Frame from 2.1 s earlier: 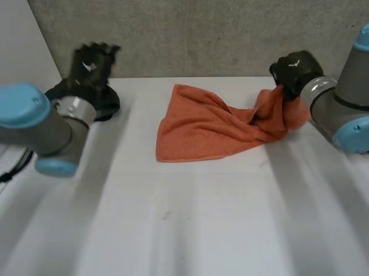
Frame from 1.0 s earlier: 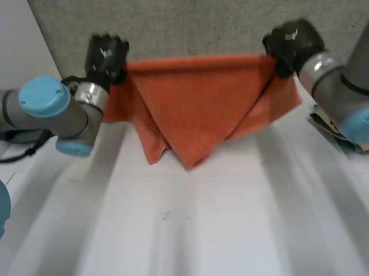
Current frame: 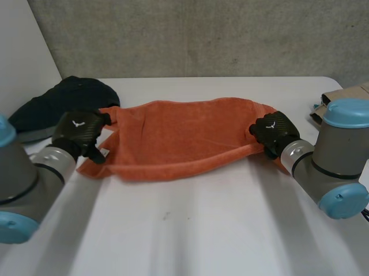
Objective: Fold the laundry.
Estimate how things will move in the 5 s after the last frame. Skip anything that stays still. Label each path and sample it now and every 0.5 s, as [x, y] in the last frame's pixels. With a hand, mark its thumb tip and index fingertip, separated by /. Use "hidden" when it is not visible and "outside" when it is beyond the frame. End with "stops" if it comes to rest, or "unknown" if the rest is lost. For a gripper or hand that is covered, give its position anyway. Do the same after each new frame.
orange towel: [184, 139] [185, 139] [186, 138] [190, 131] [200, 129] [189, 76] [199, 117] [209, 158] [214, 166] [229, 167] [229, 167]
left robot hand: [101, 161]/[110, 120] [107, 171]/[114, 144] [102, 169]/[107, 153] [68, 127]/[73, 108] [84, 115]/[91, 96] [89, 91]/[95, 68] [97, 115]/[105, 93] [104, 140]/[116, 119] [115, 149]/[133, 106] [113, 157]/[132, 106] [112, 157]/[130, 103]
right robot hand: [269, 155]/[252, 131] [269, 157]/[252, 133] [279, 151]/[262, 128] [322, 120]/[301, 97] [310, 101]/[294, 80] [292, 86]/[281, 62] [299, 113]/[288, 92] [306, 139]/[295, 122] [308, 143]/[295, 112] [330, 186]/[310, 145] outside

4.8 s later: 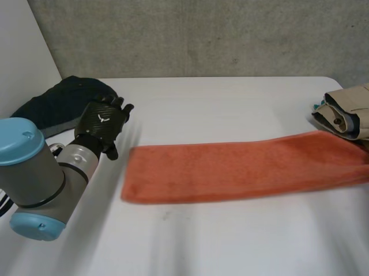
orange towel: [251, 170] [197, 163] [198, 167] [198, 170] [200, 173] [194, 177] [189, 180] [189, 180] [188, 179] [188, 168] [300, 49]
left robot hand: [114, 158]/[133, 106] [110, 155]/[126, 98] [113, 165]/[128, 110] [117, 176]/[131, 121] [116, 180]/[130, 124] [139, 160]/[152, 96] [163, 188]/[169, 130] [173, 185]/[193, 127] [184, 165]/[220, 100] [184, 164]/[221, 100] [190, 98]/[225, 11]
right robot hand: outside [173, 167]/[156, 147] [208, 176]/[190, 153] [242, 186]/[224, 160] [259, 182]/[241, 154] [223, 167]/[203, 122] [218, 186]/[197, 138] [212, 211]/[185, 165] [200, 217]/[171, 172] [198, 193]/[180, 164] [311, 51]/[300, 20]

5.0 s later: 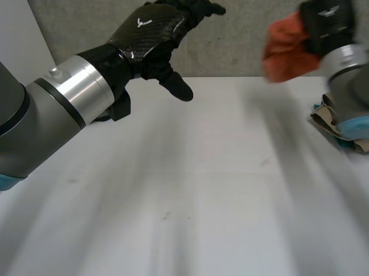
orange towel: [300, 49] [320, 67] [339, 86] [355, 101] [355, 101] [355, 101] [355, 101] [355, 101] [355, 101] hidden [355, 101]
dark navy shorts: [65, 109] [65, 109] [65, 109] [65, 109] [67, 107] [81, 93] [129, 132] [158, 161] [161, 162] [167, 161] [165, 160]
left robot hand: [190, 98]/[225, 11] [197, 84]/[232, 7] [204, 69]/[239, 3] [165, 20]/[190, 0] [52, 91]/[66, 57] [68, 69]/[78, 36] [161, 139]/[173, 90] [126, 157]/[142, 108] [88, 161]/[98, 135] [96, 148]/[107, 120] [99, 134]/[111, 104]
right robot hand: [311, 51]/[300, 20] outside outside outside [271, 169]/[244, 122] [278, 184]/[252, 137] [287, 183]/[264, 135] [268, 188]/[246, 134] [232, 189]/[211, 154] [253, 131]/[237, 92] [193, 210]/[186, 161]

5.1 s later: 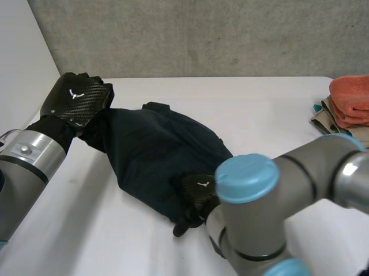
dark navy shorts: [164, 160] [147, 92] [170, 124] [191, 158] [193, 164] [193, 159] [192, 149] [203, 148] [218, 150] [231, 153] [238, 158]
left robot hand: [99, 131]/[112, 101] [32, 32]/[49, 3] [72, 29]/[86, 7] [135, 85]/[141, 34] [130, 141]/[141, 98] [135, 228]/[151, 189] [135, 201]/[150, 168] [146, 171]/[160, 138] [160, 141]/[172, 105] [171, 119]/[183, 79] [172, 136]/[190, 84]
right robot hand: [176, 233]/[172, 182] [249, 92]/[236, 66] [268, 59]/[257, 33] [254, 99]/[250, 52] [268, 153]/[240, 111] [283, 214]/[257, 183] [272, 188]/[251, 164] [275, 169]/[259, 144] [282, 151]/[270, 124] [289, 142]/[281, 113] [300, 166]/[291, 142]

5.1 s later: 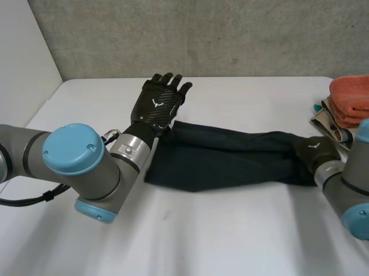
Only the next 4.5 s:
orange towel: [355, 101] [355, 101] [355, 101] [355, 101] [355, 101] [355, 101] [355, 101] [354, 104] [354, 107] [354, 109]
dark navy shorts: [239, 159] [229, 159] [226, 163] [225, 167] [224, 167] [222, 163] [260, 110] [339, 64] [360, 90] [360, 97]
left robot hand: [172, 139]/[191, 85] [165, 136]/[185, 75] [222, 126]/[247, 64] [206, 173]/[218, 127] [211, 152]/[236, 93] [216, 137]/[254, 65] [218, 130]/[259, 51] [222, 115]/[266, 31] [228, 130]/[273, 50] [243, 75]/[289, 20]
right robot hand: [302, 171]/[293, 147] [202, 179]/[186, 156] [280, 142]/[269, 85] [263, 168]/[249, 127] [254, 190]/[235, 146] [246, 191]/[228, 151] [286, 125]/[272, 94] outside outside outside

